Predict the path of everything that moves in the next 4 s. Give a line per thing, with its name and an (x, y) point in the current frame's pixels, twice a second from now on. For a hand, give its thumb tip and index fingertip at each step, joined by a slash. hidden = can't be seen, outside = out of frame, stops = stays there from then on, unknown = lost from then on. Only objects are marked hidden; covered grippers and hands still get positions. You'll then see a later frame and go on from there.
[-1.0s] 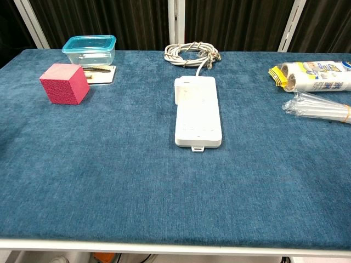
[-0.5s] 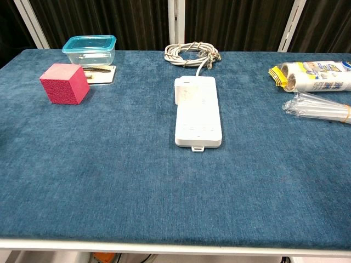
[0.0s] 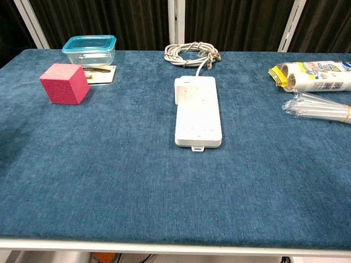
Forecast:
white charger plug: (186, 91) (186, 91) (186, 91) (186, 91) (184, 91) (183, 90) (179, 81) (159, 75) (139, 90)
left robot hand: outside (80, 91)/(106, 48) (156, 103)/(178, 72) (183, 106)/(200, 87) (189, 98)/(198, 91) (190, 96)/(197, 89) (187, 86)/(193, 78) (164, 83)/(177, 65) (139, 101)/(163, 72)
right robot hand: outside (247, 143)/(211, 96) (224, 152)/(191, 111) (218, 154)/(187, 114) (218, 154)/(187, 115) (217, 155)/(187, 116) (219, 156)/(188, 116) (225, 146)/(194, 104) (230, 134)/(199, 89)

